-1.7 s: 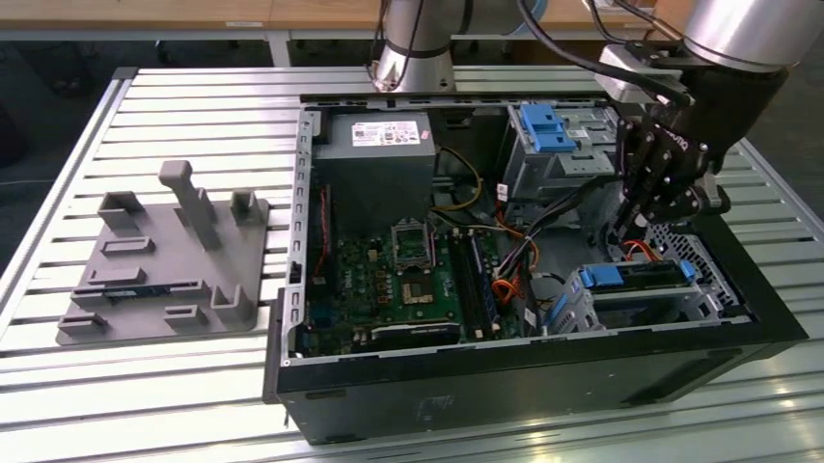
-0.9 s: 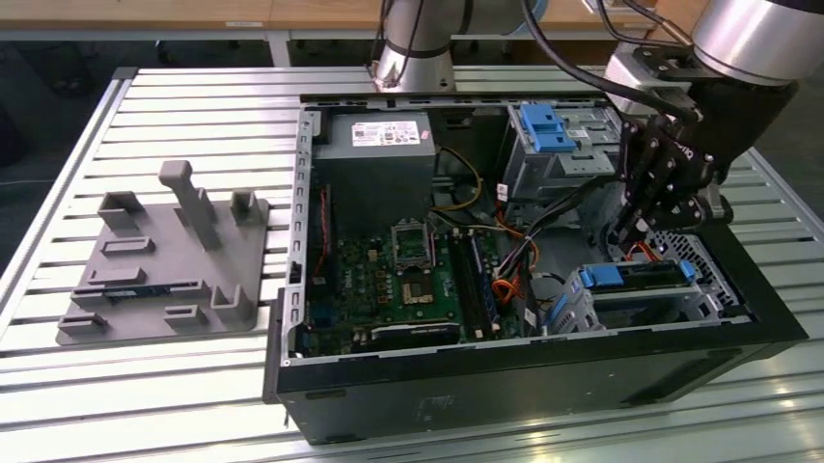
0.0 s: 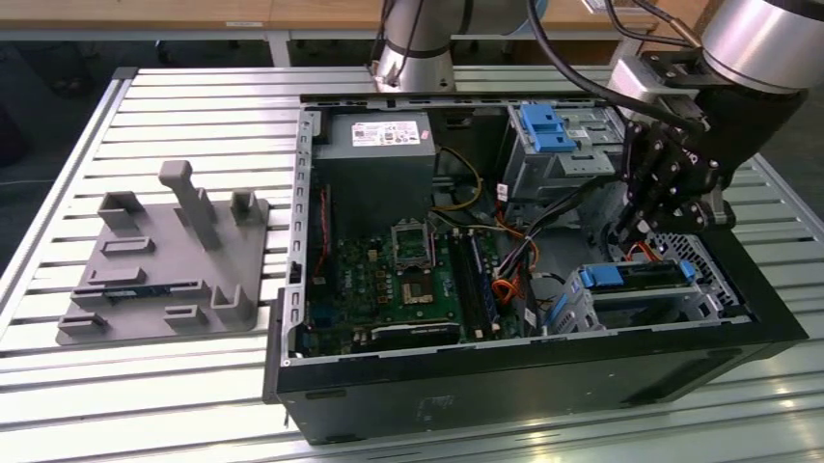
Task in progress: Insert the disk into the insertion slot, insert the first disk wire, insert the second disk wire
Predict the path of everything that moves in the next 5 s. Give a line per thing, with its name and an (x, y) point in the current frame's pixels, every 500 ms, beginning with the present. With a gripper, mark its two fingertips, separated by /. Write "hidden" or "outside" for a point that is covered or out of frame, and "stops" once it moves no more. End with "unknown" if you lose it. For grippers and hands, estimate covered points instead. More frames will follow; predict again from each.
gripper: (624, 232)/(628, 239) (625, 232)/(629, 240) (625, 232)/(630, 240) (628, 235)/(632, 243) (632, 242)/(636, 250) (635, 247)/(639, 256) (636, 249)/(641, 257) stops

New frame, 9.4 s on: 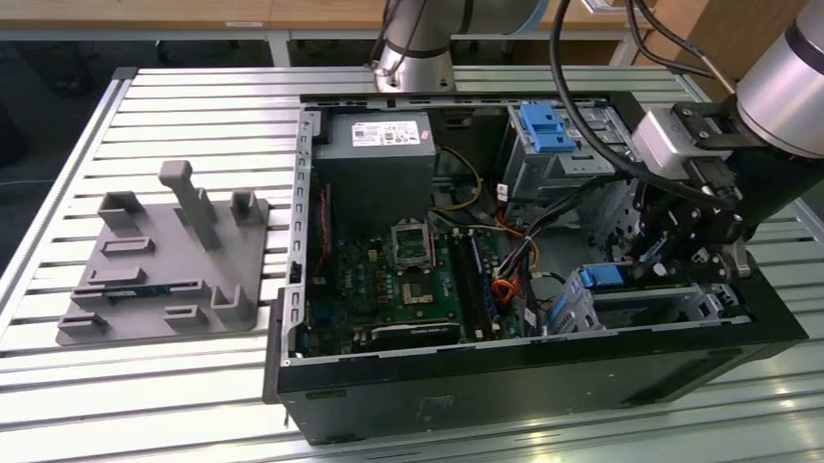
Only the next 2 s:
gripper: (634, 260)/(642, 275) (640, 247)/(651, 269) (651, 232)/(663, 254) (664, 216)/(676, 238) (677, 198)/(691, 221)

